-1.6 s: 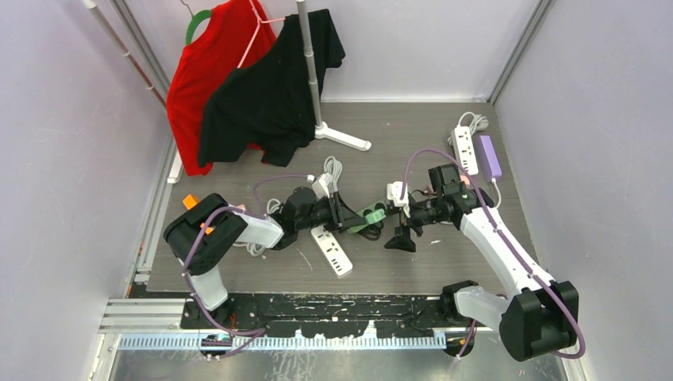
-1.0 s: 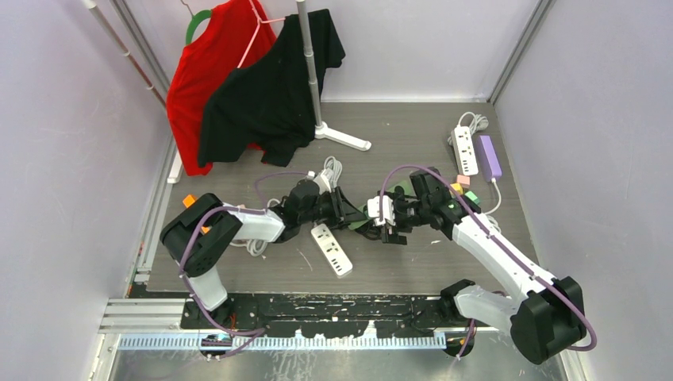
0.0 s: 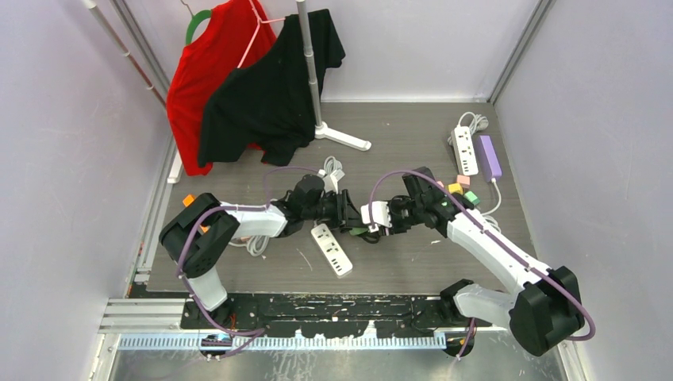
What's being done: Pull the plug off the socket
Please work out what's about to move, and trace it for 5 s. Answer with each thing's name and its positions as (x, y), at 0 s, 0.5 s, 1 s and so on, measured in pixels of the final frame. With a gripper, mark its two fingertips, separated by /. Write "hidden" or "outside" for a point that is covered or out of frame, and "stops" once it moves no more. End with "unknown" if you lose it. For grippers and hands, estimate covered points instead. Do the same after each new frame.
green cube plug: (370, 223) (369, 225) (369, 227) (371, 226) (370, 228) (371, 228) (373, 227) (374, 228) (368, 231) (368, 225) (410, 200)
robot's right gripper: (380, 227)/(378, 214) (379, 226)/(377, 215) (382, 232)/(379, 222) (380, 230)/(378, 219) (377, 234)/(375, 224) (381, 230)/(380, 219) (378, 234)/(376, 223) (377, 236)/(374, 225) (384, 229)/(383, 218) (371, 230)/(370, 220) (411, 191)/(417, 185)

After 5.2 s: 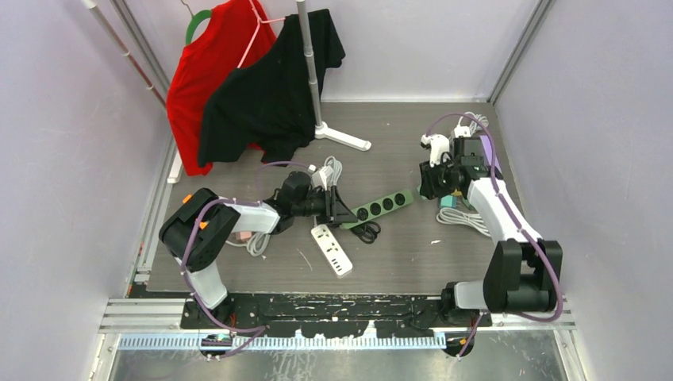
green cube plug: (425, 192) (432, 204) stops
green power strip: (376, 208) (366, 195) (369, 176) (382, 167) (395, 158) (403, 153) stops
bundled black cord: (356, 227) (351, 221) (350, 216) (351, 213) stops
robot's left gripper: (351, 219)/(356, 219) (345, 208)/(349, 207) (352, 189)/(357, 188) (379, 169)/(384, 167) (378, 169)/(396, 167) (353, 160)/(377, 171) (291, 211)/(317, 219) (295, 230)/(316, 229) (309, 239)/(341, 233) (311, 248)/(340, 247) (321, 244)/(339, 242)
robot's right gripper: (421, 192)/(429, 189) (426, 202)/(444, 195) (409, 179)/(430, 169) (414, 180)/(435, 173) (414, 180)/(434, 174) (411, 182)/(430, 174) stops

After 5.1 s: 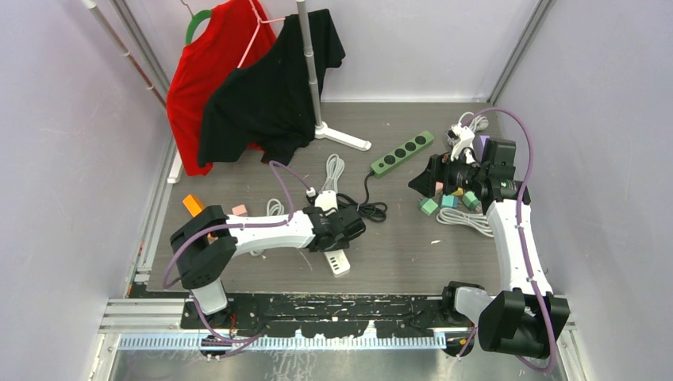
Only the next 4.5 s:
white power strip: (331, 248) (332, 247) (339, 228) (360, 201) (382, 192) stops
bundled black cord: (352, 207) (353, 207) (358, 203) (374, 191) (389, 178) stops
coiled white cord: (332, 178) (334, 176) (341, 166) (351, 150) (357, 142) stops
white clothes rack: (313, 86) (313, 86) (315, 83) (317, 77) stops
robot's left gripper: (321, 245)/(340, 242) (326, 248)/(337, 246) (328, 227)/(343, 225) (366, 195)/(379, 190) (377, 195)/(395, 186) (361, 201)/(381, 202) (309, 179)/(335, 191) (260, 170)/(291, 186) (240, 170)/(272, 185) (237, 173)/(269, 189)
robot's right gripper: (410, 183)/(428, 176) (410, 183)/(428, 175) (410, 183)/(428, 175) (410, 183)/(429, 175) (410, 183)/(429, 175) (411, 183)/(429, 175) (417, 179)/(441, 169) (429, 135)/(457, 129) (441, 119)/(471, 120) (442, 118)/(471, 120)

